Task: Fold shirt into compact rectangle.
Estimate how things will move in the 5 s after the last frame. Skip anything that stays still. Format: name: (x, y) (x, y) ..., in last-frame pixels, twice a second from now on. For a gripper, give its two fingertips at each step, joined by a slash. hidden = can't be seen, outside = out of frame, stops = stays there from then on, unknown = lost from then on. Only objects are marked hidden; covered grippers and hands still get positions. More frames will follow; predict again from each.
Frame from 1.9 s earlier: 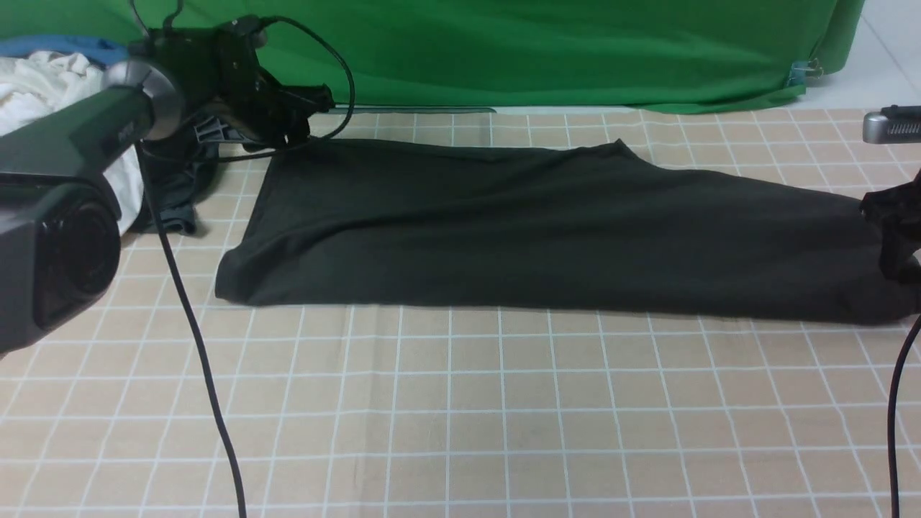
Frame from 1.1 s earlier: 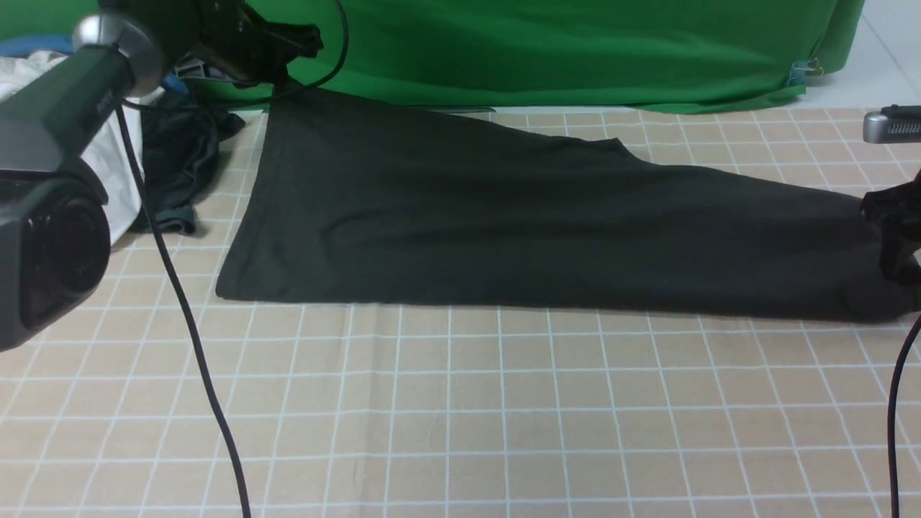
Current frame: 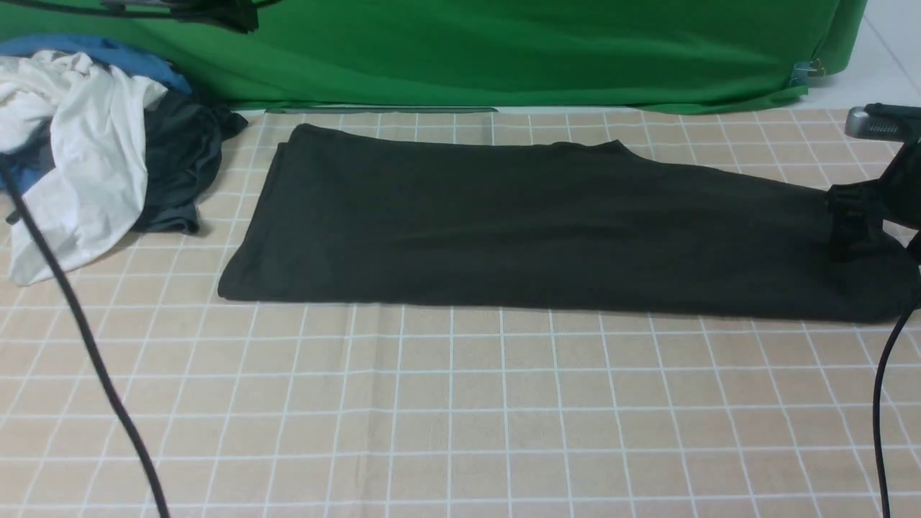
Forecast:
dark grey shirt: (544, 227) (544, 227) (564, 217) (514, 213) (463, 209) (449, 222) stops
robot's left gripper: (250, 20)/(251, 20) (197, 51)/(198, 51) (148, 123)/(150, 123) (129, 142)/(131, 141) (139, 145)/(140, 144) (148, 161)/(150, 160) (148, 164)/(150, 163) (184, 162)/(186, 161) (285, 200)/(289, 197) (334, 212)/(373, 196) (323, 184)/(327, 183)
robot's right gripper: (834, 254)/(905, 262) (856, 260)/(873, 261) (916, 180)/outside (762, 42)/(772, 42) (454, 59)/(464, 59) (374, 144)/(384, 145) (345, 156)/(392, 166) (519, 60)/(522, 59) (669, 128)/(673, 127) (718, 146)/(722, 144) (710, 144)/(713, 143)

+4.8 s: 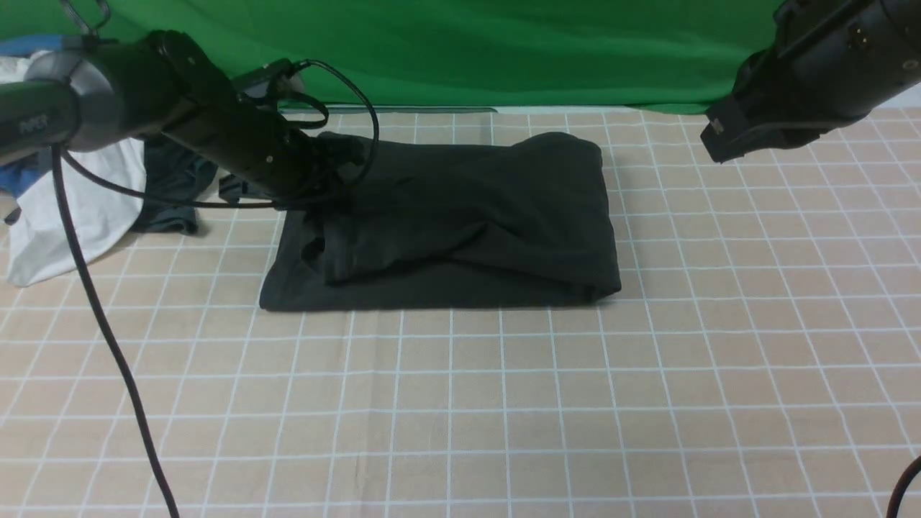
robot's left gripper: (339, 205)/(347, 203) (313, 155)/(316, 154) (277, 185)/(319, 176) (281, 244)/(317, 235) (314, 263)/(343, 254) (293, 229)/(295, 229) (267, 238)/(276, 238) (272, 188)/(277, 187) (270, 212)/(277, 210) (248, 258)/(314, 243) (273, 277)/(296, 273)
robot's right gripper: (711, 145)/(715, 143) (697, 143)/(700, 141) (688, 142)/(691, 141) (685, 140)/(689, 139) (673, 135)/(677, 133) (670, 134)/(673, 132) (670, 134)/(673, 132) (700, 132)/(703, 130) (715, 125)/(719, 124) (705, 122)/(708, 120) (700, 108)/(704, 106)

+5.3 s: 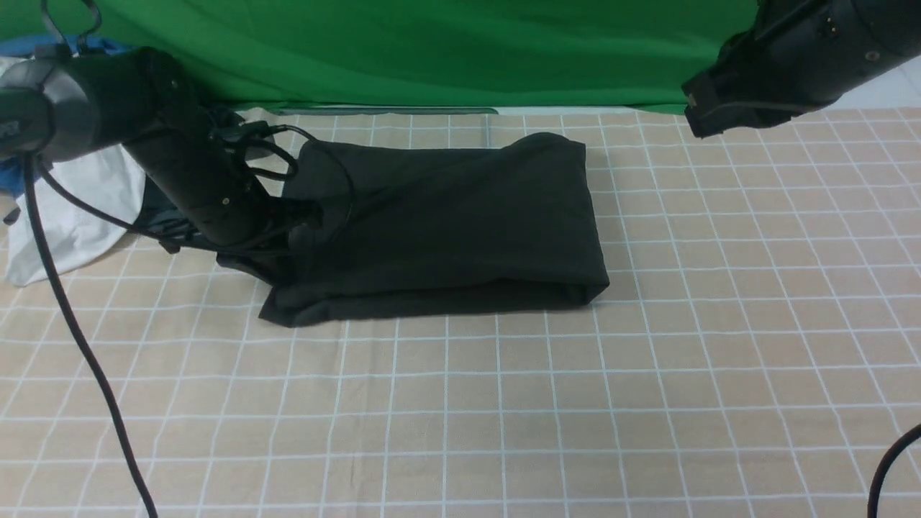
dark grey shirt: (436, 229) (434, 229) (431, 229) (439, 244) (480, 306) (498, 333) stops
robot's left gripper: (286, 279)/(289, 279) (272, 267)/(275, 266) (268, 266)/(271, 266) (266, 269)/(269, 269) (244, 357)/(248, 357) (232, 383)/(241, 380) (126, 232)/(136, 230) outside outside outside outside
robot's right gripper: (695, 120)/(699, 119) (650, 206)/(677, 205) (574, 260)/(617, 263) (586, 272)/(594, 272) (664, 337)/(674, 336) (684, 376)/(729, 365) (911, 88)/(918, 86) outside outside outside outside

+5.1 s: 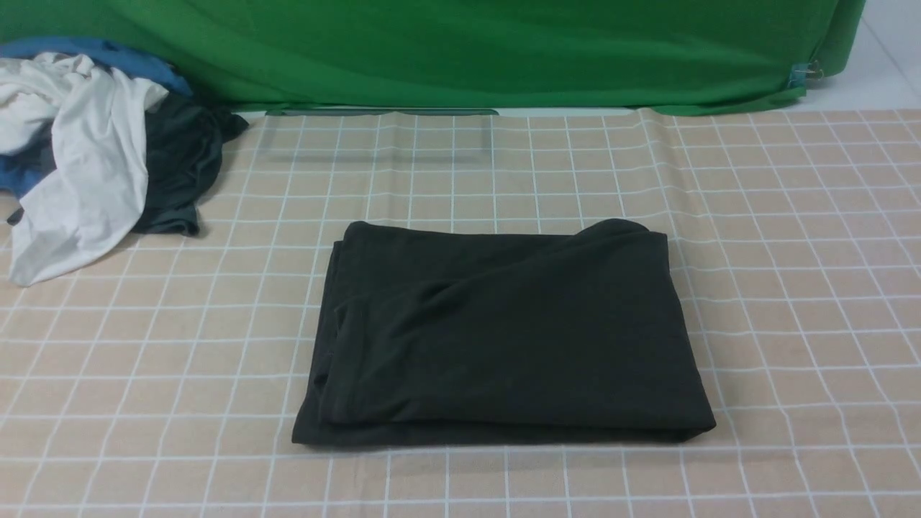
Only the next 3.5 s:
robot's left gripper: outside (62, 440)/(64, 440) (67, 448)/(69, 448) stops

